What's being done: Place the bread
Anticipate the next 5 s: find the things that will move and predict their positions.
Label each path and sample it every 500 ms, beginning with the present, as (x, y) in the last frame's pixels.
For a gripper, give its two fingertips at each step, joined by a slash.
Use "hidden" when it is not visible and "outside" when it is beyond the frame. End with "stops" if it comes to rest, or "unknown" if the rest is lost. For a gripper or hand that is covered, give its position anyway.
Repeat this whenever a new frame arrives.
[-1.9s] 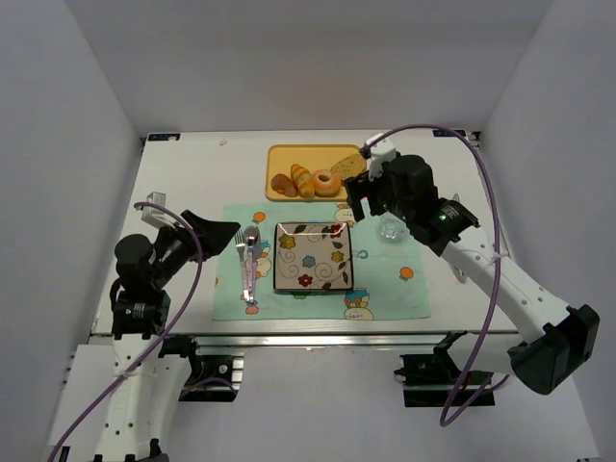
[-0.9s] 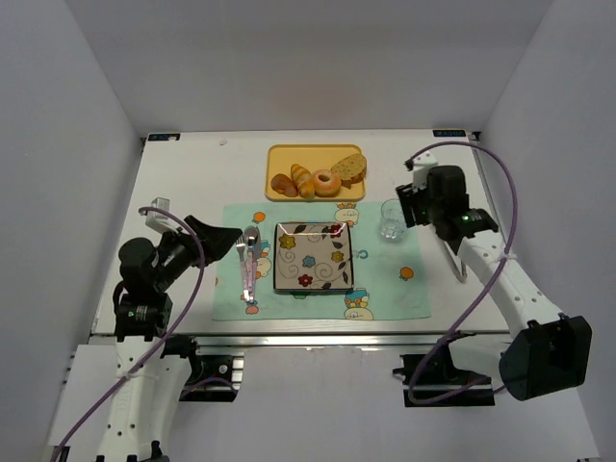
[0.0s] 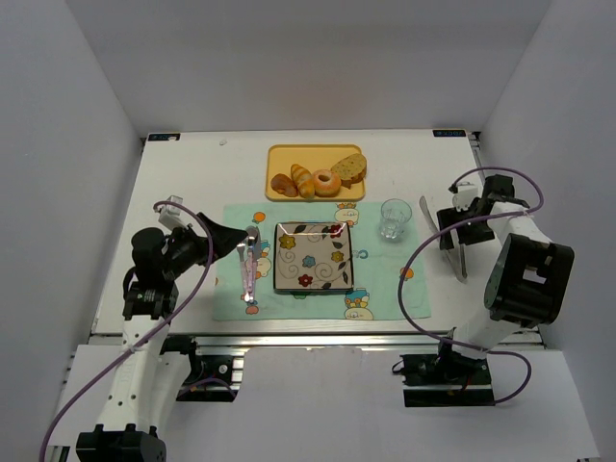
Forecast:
metal tongs: (449, 237) (448, 237) (447, 236) (449, 202) (419, 161) (383, 163) (366, 180) (366, 179) (381, 170) stops
robot's right gripper: (442, 247)/(468, 242) (442, 251)/(466, 246) (444, 252)/(459, 248) (449, 228)/(454, 227) (421, 175)/(431, 172) (387, 177)/(396, 172) (370, 192)/(379, 187) (371, 192)/(380, 188) (381, 178)/(392, 175) (385, 179)/(397, 178) (380, 182)/(390, 182)

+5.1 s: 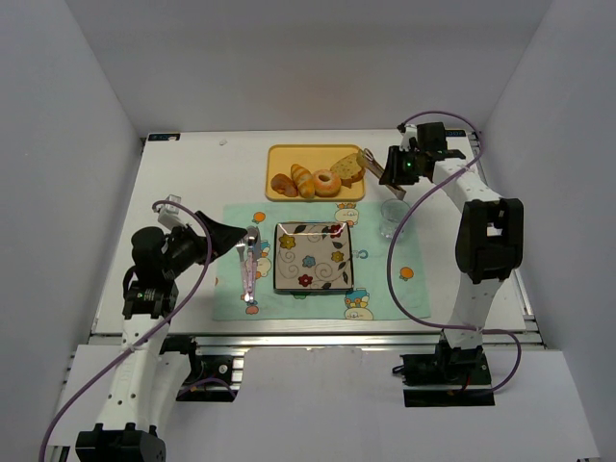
slice of bread: (348, 168) (350, 162) (353, 149) (332, 171) (304, 251) (307, 261) stops
metal tongs: (382, 173) (384, 168) (391, 157) (378, 176) (354, 243) (357, 250) (366, 223) (385, 191) (445, 185) (455, 220) (450, 231)
robot's right gripper: (380, 182)/(387, 182) (383, 180)/(387, 180) (394, 162)/(398, 163) (377, 189)/(381, 189) (362, 255)/(364, 253) (363, 260)/(370, 256) (365, 242)/(372, 238) (390, 195)/(394, 194) (449, 195)/(453, 195) (453, 235)/(459, 235) (445, 245)/(463, 245)

